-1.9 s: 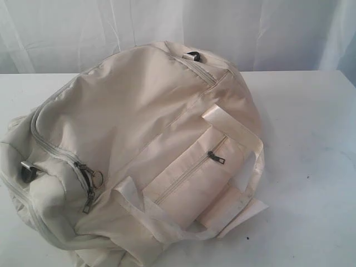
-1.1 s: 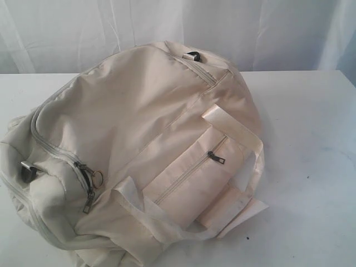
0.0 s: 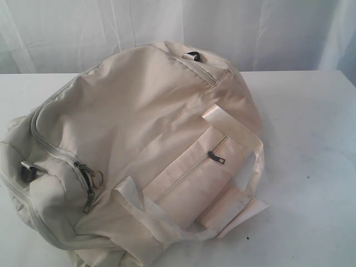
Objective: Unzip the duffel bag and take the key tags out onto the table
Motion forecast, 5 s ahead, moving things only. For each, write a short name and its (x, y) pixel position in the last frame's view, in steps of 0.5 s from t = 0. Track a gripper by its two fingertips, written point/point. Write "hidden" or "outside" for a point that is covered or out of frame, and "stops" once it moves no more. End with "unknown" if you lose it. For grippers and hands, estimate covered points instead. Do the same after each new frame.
robot's left gripper: outside outside/(19, 155) (6, 221)/(44, 198) (27, 215)/(61, 186) (38, 217)/(71, 188) (51, 213)/(73, 195) (53, 212)/(61, 208) (42, 217)/(50, 214) stops
robot's right gripper: outside outside outside outside outside outside outside (341, 159)/(341, 159) (302, 80)/(344, 71) (227, 96)/(254, 84) (211, 87)/(236, 73)

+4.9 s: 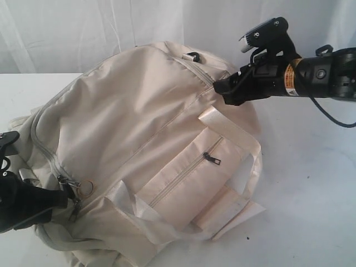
beige duffel bag: (134, 155) (134, 154) (133, 155) (132, 157) (133, 159) (136, 163) (140, 167) (142, 172) (142, 176) stops
robot's left gripper: (42, 217)/(50, 215) (41, 219)/(49, 217) (39, 218)/(47, 217) (36, 218)/(44, 217) (35, 218)/(43, 216) (21, 201)/(29, 201) outside/(3, 171) outside outside stops
robot's right gripper: (214, 88)/(239, 74) (213, 83)/(226, 76) (216, 85)/(219, 84) (217, 81)/(219, 79) (226, 74)/(228, 73) (235, 100)/(237, 100) (243, 103)/(245, 102) (243, 128)/(245, 129) (244, 155)/(246, 155) (235, 138)/(254, 141) (218, 67)/(241, 58)

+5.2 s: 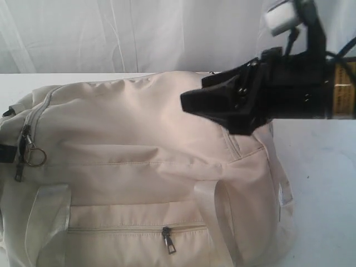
robot's right gripper: (178, 102)/(198, 86) (97, 134)/(118, 117) (37, 156)/(64, 133) (35, 167)/(57, 147) (17, 168)/(39, 147) (28, 172)/(35, 164) (37, 173)/(38, 172) (44, 96)/(45, 95) (55, 73)/(56, 72) (81, 73)/(81, 72) (94, 65)/(95, 65)

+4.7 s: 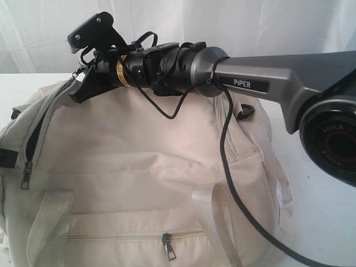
beige duffel bag: (141, 176) (141, 174) (141, 173) (140, 172) (139, 172) (139, 172) (138, 172) (137, 172) (133, 169) (129, 167) (129, 166)
robot's left gripper: outside outside/(0, 154) outside/(2, 146) outside outside/(22, 112) (15, 104)/(58, 109) (39, 97)/(71, 100) (51, 108)/(56, 109) (20, 98)/(26, 97) (14, 95)/(20, 94) (18, 88)/(24, 87)
robot's right gripper: (87, 68)/(88, 68) (100, 63)/(101, 63) (101, 56)/(101, 55) (101, 55)/(102, 55) (97, 55)/(98, 55) (95, 56)/(95, 55) (92, 56)/(93, 55) (96, 56)/(96, 55) (104, 49)/(105, 49) (139, 53)/(140, 53) (153, 51)/(155, 50)

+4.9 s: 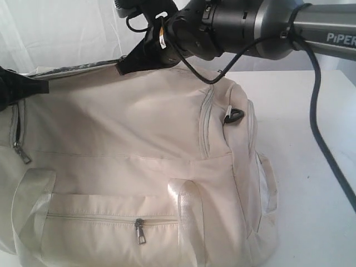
beige duffel bag: (129, 166) (128, 165) (126, 163) (126, 163) (126, 163) (126, 163) (126, 163) (127, 163) (126, 167) (127, 171) (127, 174)
robot's left gripper: (18, 89)/(24, 88) (14, 75)/(20, 75) outside/(26, 74) (21, 35)/(53, 54) (61, 45)/(86, 69) (74, 52)/(77, 54) (74, 56)/(76, 58) (69, 55)/(73, 57) (54, 59)/(57, 60) (44, 74)/(47, 75) (46, 98)/(50, 99)
robot's right gripper: (158, 54)/(159, 54) (148, 56)/(149, 56) (141, 55)/(142, 54) (137, 46)/(138, 46) (137, 46)/(138, 46) (137, 46)/(138, 45) (153, 49)/(154, 49) (159, 47)/(160, 47) (184, 41)/(184, 40) (176, 42)/(176, 42) (123, 95)/(123, 95)

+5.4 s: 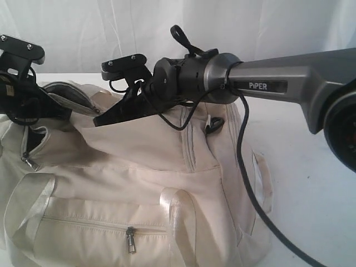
robot's left gripper: (48, 101)/(52, 101) (40, 113)/(44, 113) (39, 119)/(43, 120) (41, 122)/(44, 123) (41, 121)/(44, 122) (38, 118)/(42, 119) (38, 117)/(41, 119) (38, 117)/(42, 118) (38, 117)/(42, 119) (39, 116)/(43, 118) (43, 115)/(47, 116)
robot's right gripper: (122, 125)/(122, 124) (96, 101)/(119, 93) (74, 105)/(95, 92) (82, 123)/(96, 111) (102, 124)/(110, 115) (103, 111)/(113, 103) (75, 130)/(85, 117) (78, 121)/(89, 107) (80, 124)/(88, 114) (88, 123)/(90, 120) (94, 115)/(95, 114)

